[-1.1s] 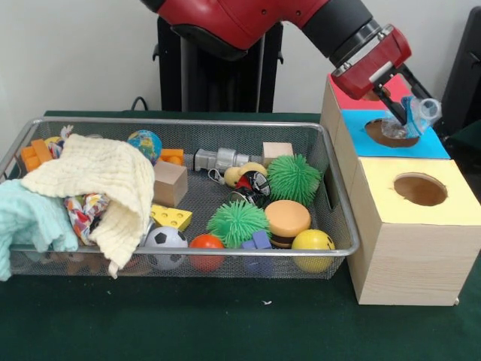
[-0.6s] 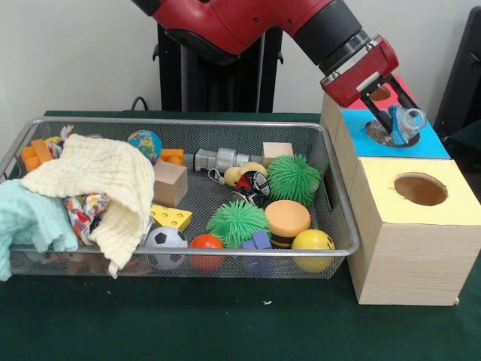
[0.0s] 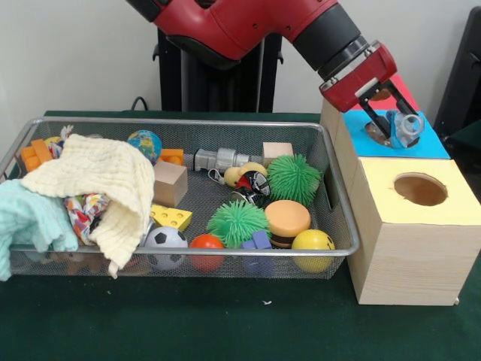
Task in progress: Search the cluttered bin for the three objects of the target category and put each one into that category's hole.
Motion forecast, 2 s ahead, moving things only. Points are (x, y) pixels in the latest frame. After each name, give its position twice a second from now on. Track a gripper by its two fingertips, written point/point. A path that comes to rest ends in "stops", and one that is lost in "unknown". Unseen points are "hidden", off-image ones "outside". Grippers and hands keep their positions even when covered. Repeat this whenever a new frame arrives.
clear plastic bottle with blue label: (397, 130) (399, 131) (398, 130) (383, 138) hidden
gripper: (406, 125)/(396, 133) (416, 120)/(393, 138) (417, 120)/(394, 138) (401, 112)/(377, 129) (385, 104)/(359, 120)

